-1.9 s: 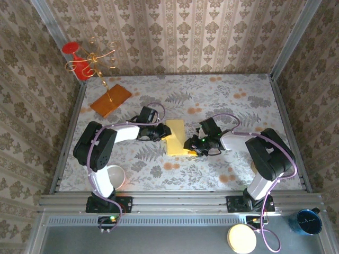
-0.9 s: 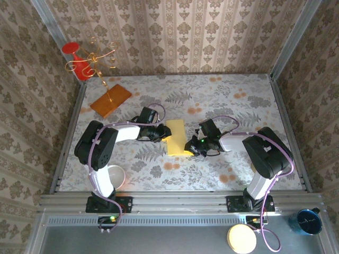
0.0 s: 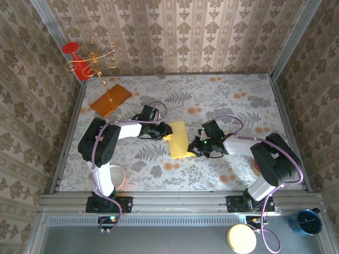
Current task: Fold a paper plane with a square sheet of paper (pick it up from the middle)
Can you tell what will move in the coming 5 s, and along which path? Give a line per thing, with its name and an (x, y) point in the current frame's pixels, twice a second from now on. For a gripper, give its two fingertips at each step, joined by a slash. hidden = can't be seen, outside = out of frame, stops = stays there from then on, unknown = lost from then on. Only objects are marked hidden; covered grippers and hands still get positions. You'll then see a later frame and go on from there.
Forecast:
robot's left gripper: (170, 135)/(172, 133) (170, 135)/(172, 134) (170, 135)/(172, 134) (170, 135)/(172, 134) (170, 135)/(172, 134) (170, 135)/(172, 134) (170, 135)/(172, 134) (170, 135)/(172, 134) (161, 126)/(164, 124) (165, 134)/(167, 133) (171, 139)/(171, 139)
robot's right gripper: (188, 151)/(188, 151) (178, 145)/(178, 145) (173, 143)/(174, 143) (175, 143)/(175, 143) (175, 143)/(175, 143) (174, 143)/(174, 143) (174, 143)/(174, 143) (173, 143)/(174, 143) (170, 140)/(174, 143) (173, 142)/(174, 143) (174, 143)/(174, 143)

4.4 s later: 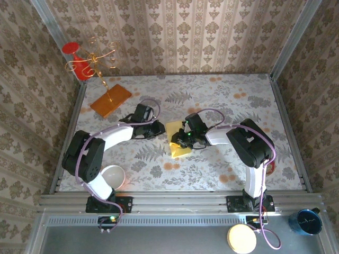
robot's left gripper: (162, 132)/(164, 131) (170, 138)/(171, 138) (171, 140)/(171, 140) (171, 140)/(171, 140) (170, 142)/(170, 142) (170, 142)/(170, 142) (170, 141)/(170, 141) (176, 145)/(176, 145) (177, 151)/(177, 151) (177, 152)/(177, 152) (176, 154)/(176, 154)
robot's right gripper: (172, 141)/(174, 143) (174, 143)/(174, 143) (174, 143)/(174, 143) (174, 143)/(174, 143) (174, 143)/(174, 143) (177, 141)/(177, 141) (180, 142)/(180, 143) stops

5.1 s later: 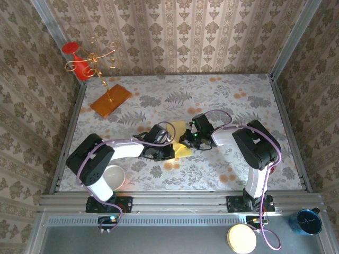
robot's left gripper: (173, 157)/(173, 157) (172, 149)/(173, 149) (174, 153)/(174, 153) (173, 153)/(173, 153) (173, 153)/(173, 153) (173, 153)/(173, 153) (173, 153)/(173, 153) (173, 153)/(173, 153) (171, 145)/(173, 144) (172, 140)/(173, 139) (171, 140)/(173, 139)
robot's right gripper: (181, 143)/(181, 143) (181, 143)/(181, 143) (180, 143)/(181, 143) (180, 145)/(180, 145) (179, 148)/(179, 148) (179, 147)/(180, 148) (182, 145)/(182, 146) (191, 137)/(191, 137) (191, 134)/(194, 136) (183, 142)/(188, 145) (179, 142)/(182, 143)

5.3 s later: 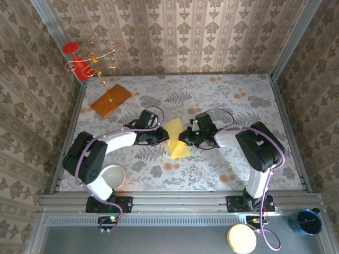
yellow paper sheet: (176, 138) (173, 124) (172, 116) (174, 112) (174, 115) (158, 116) (155, 122) (158, 131) (158, 131) (158, 131) (172, 135)
robot's left gripper: (166, 139)/(168, 138) (159, 131)/(168, 123) (164, 125)/(171, 117) (168, 120)/(170, 117) (166, 119)/(166, 118) (155, 120)/(156, 120) (152, 127)/(153, 127) (164, 136)/(173, 138) (134, 135)/(148, 130) (125, 139)/(140, 131) (131, 140)/(146, 133)
robot's right gripper: (178, 139)/(179, 139) (176, 122)/(176, 122) (175, 113)/(175, 113) (176, 111)/(177, 111) (181, 113)/(183, 116) (194, 117)/(200, 120) (204, 118)/(211, 122) (210, 122)/(216, 126) (173, 131)/(181, 133) (154, 137)/(162, 138) (169, 143)/(177, 143)

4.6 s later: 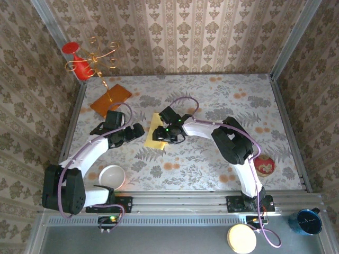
yellow paper sheet: (158, 131) (175, 137) (179, 137) stops
robot's left gripper: (126, 139)/(141, 132) (135, 141)/(150, 135) (154, 143)/(168, 138) (163, 147)/(172, 143) (166, 148)/(174, 145) (168, 151)/(174, 148) (172, 145)/(176, 142) (172, 139)/(174, 137) (172, 138)/(173, 138) (172, 135)/(172, 135) (171, 135)/(171, 135)
robot's right gripper: (155, 138)/(163, 140) (174, 144)/(182, 145) (180, 137)/(186, 139) (180, 135)/(186, 137) (181, 135)/(187, 138) (182, 135)/(187, 138) (182, 135)/(187, 138) (183, 135)/(187, 138) (183, 132)/(190, 136) (180, 138)/(191, 133) (173, 154)/(181, 144)

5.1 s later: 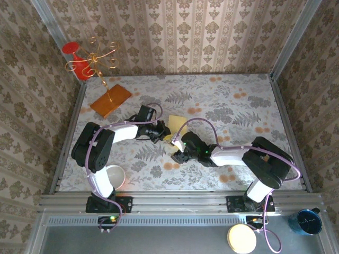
yellow paper sheet: (179, 134) (178, 134) (178, 134) (174, 138) (172, 141) (173, 142) stops
robot's left gripper: (171, 135)/(171, 135) (171, 135)/(171, 135) (170, 136)/(171, 135) (162, 128)/(165, 126) (171, 135)/(173, 134) (171, 137)/(173, 136) (171, 137)/(172, 136) (171, 137)/(173, 136) (168, 132)/(170, 131) (168, 135)/(170, 134) (168, 135)/(170, 135)
robot's right gripper: (174, 153)/(182, 143) (174, 144)/(180, 137) (175, 143)/(176, 142) (173, 150)/(173, 150) (172, 154)/(172, 154) (177, 150)/(177, 150) (180, 148)/(180, 147) stops

